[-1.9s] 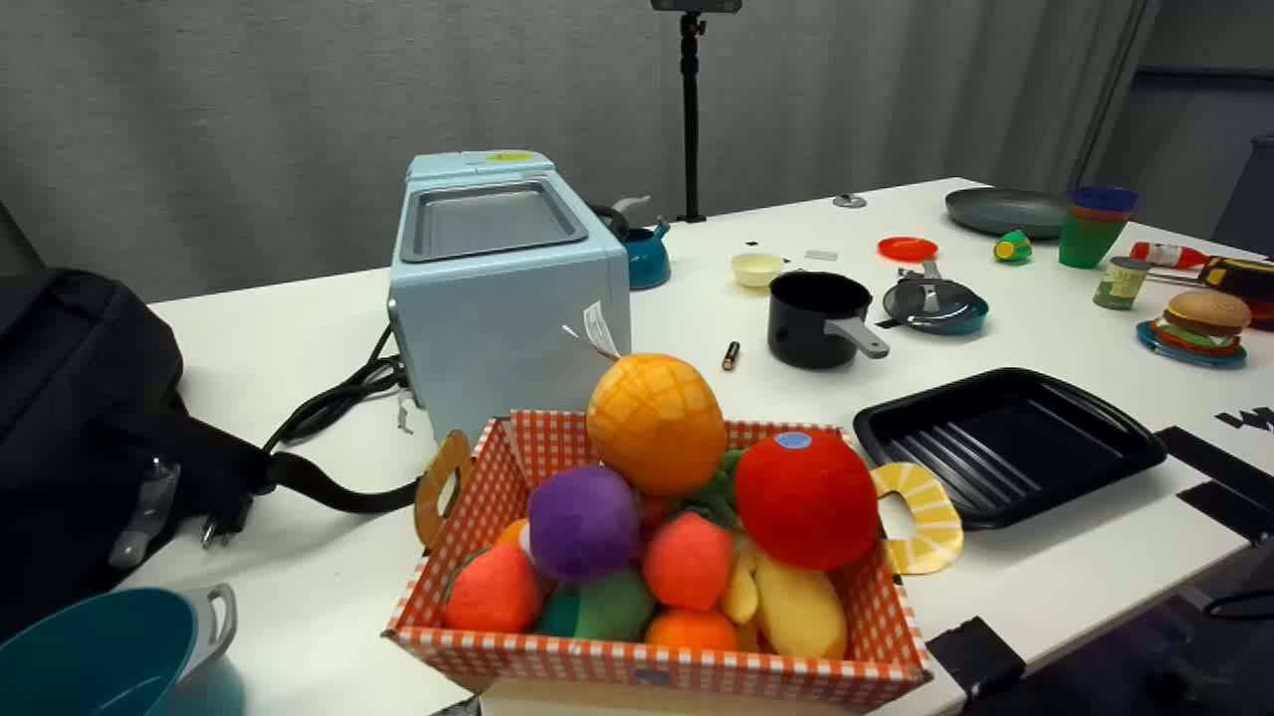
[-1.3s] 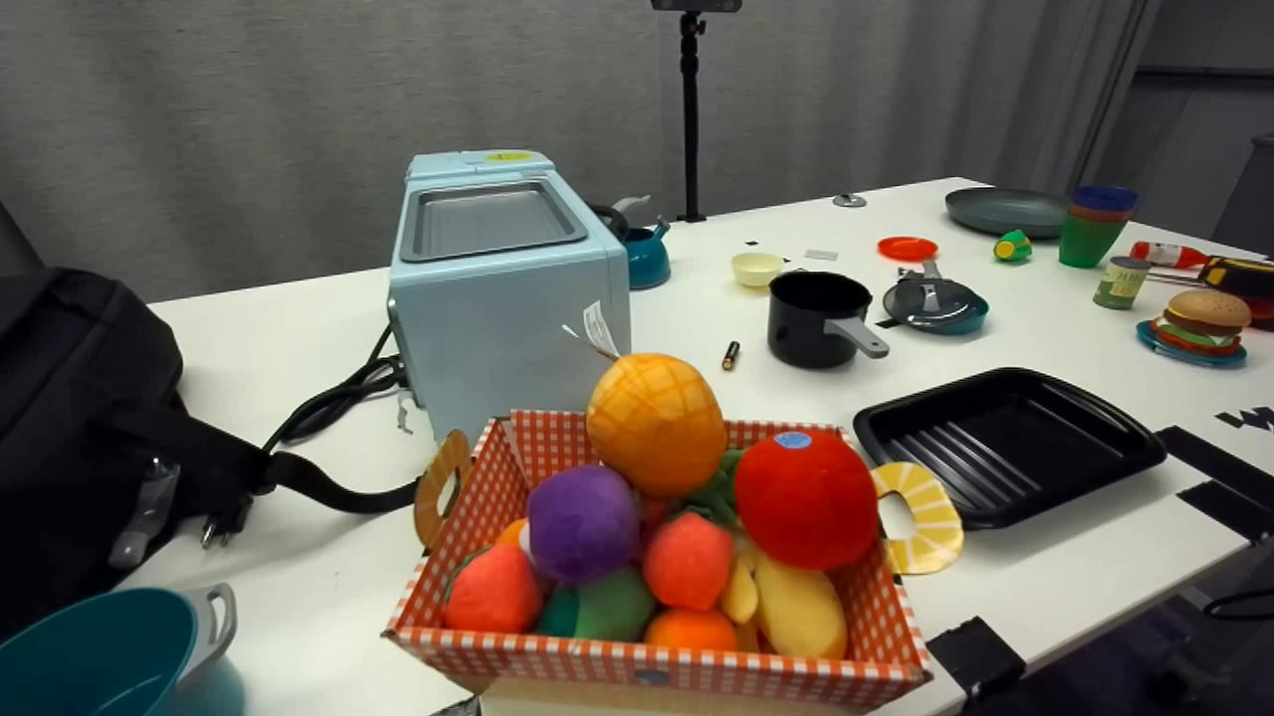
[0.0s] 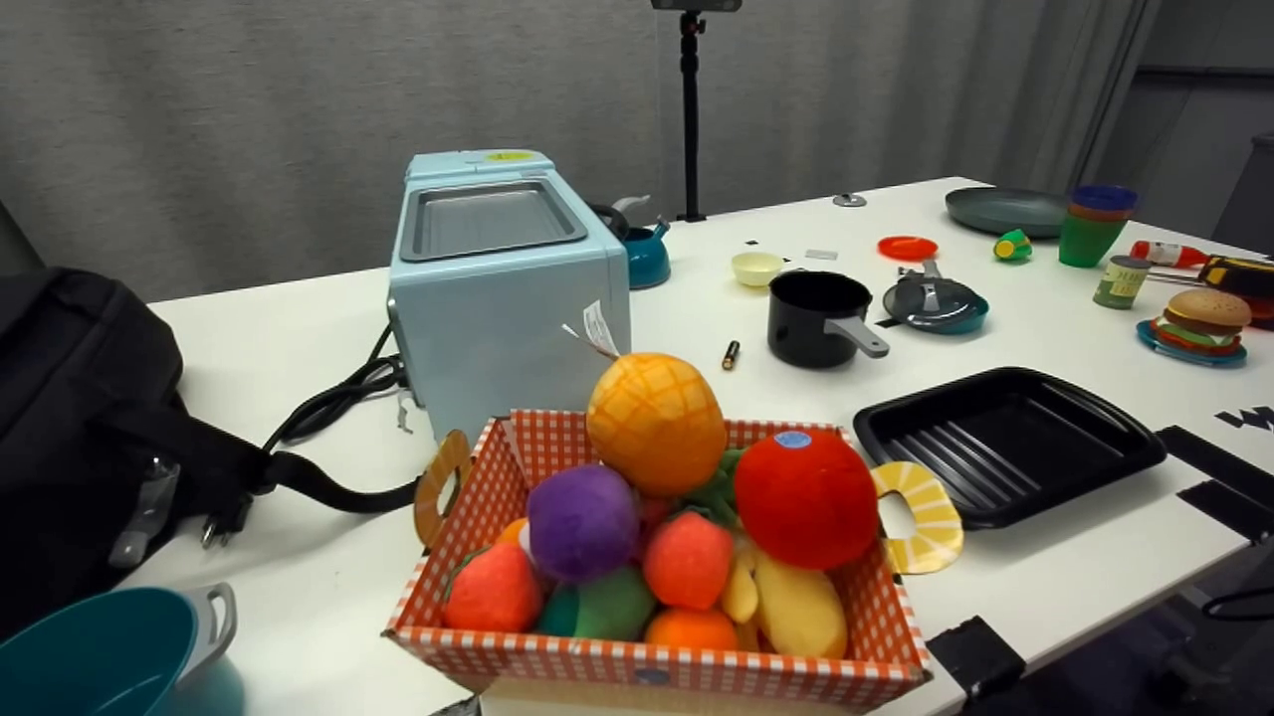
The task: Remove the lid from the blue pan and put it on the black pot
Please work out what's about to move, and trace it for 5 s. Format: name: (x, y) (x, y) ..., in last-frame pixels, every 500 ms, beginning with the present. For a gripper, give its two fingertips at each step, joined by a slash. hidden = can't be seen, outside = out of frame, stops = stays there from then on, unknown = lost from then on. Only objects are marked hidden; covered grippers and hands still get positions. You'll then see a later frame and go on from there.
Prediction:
gripper: outside outside outside outside outside (1198, 121)/(1113, 146) (1078, 181)/(990, 195) (1029, 204)/(945, 214) (1026, 210)/(942, 220) (1019, 248)/(938, 260) (988, 270)/(914, 282)

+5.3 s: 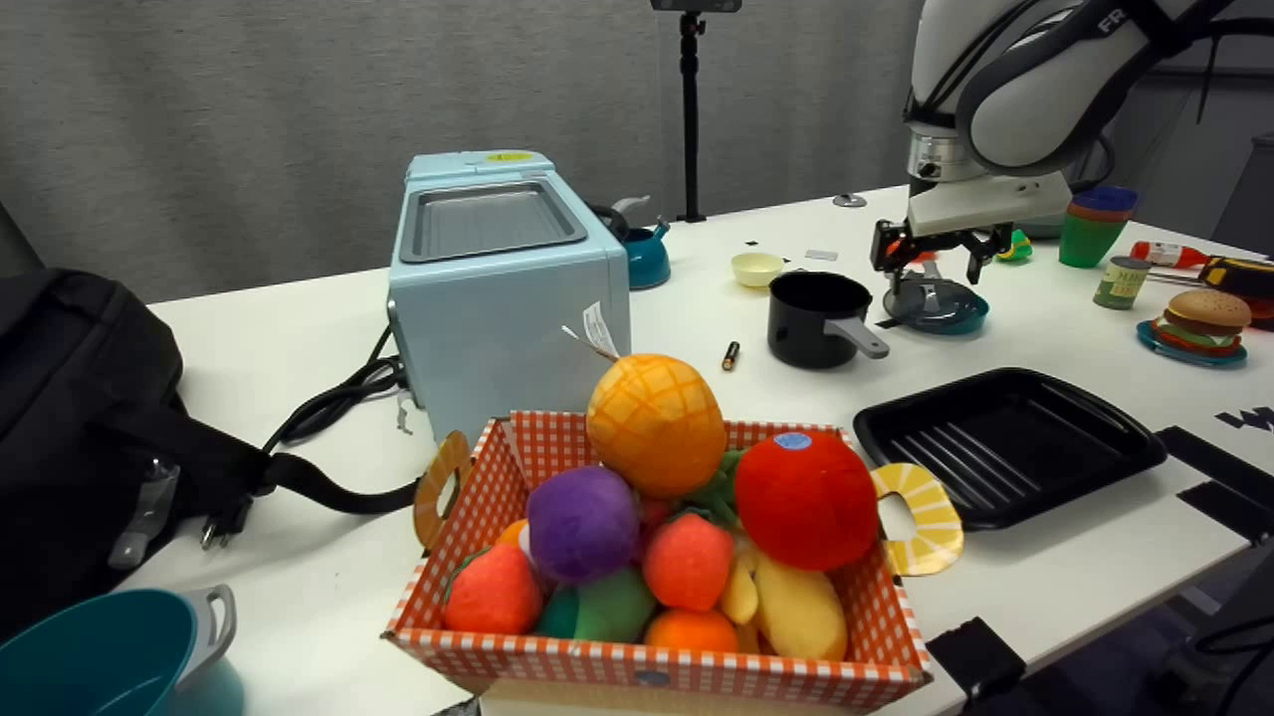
glass lid with grey handle: (928, 300) (927, 300) (916, 291) (884, 249) (833, 238) (813, 263) (815, 280) stops
gripper: (969, 281)/(897, 291) (941, 289)/(900, 295) (923, 286)/(912, 287) (890, 239)/(879, 240) (837, 227)/(826, 226) (817, 256)/(806, 255) (818, 271)/(806, 270) (841, 278)/(788, 272) (867, 229)/(795, 221) (926, 157)/(853, 148) (992, 102)/(917, 91)

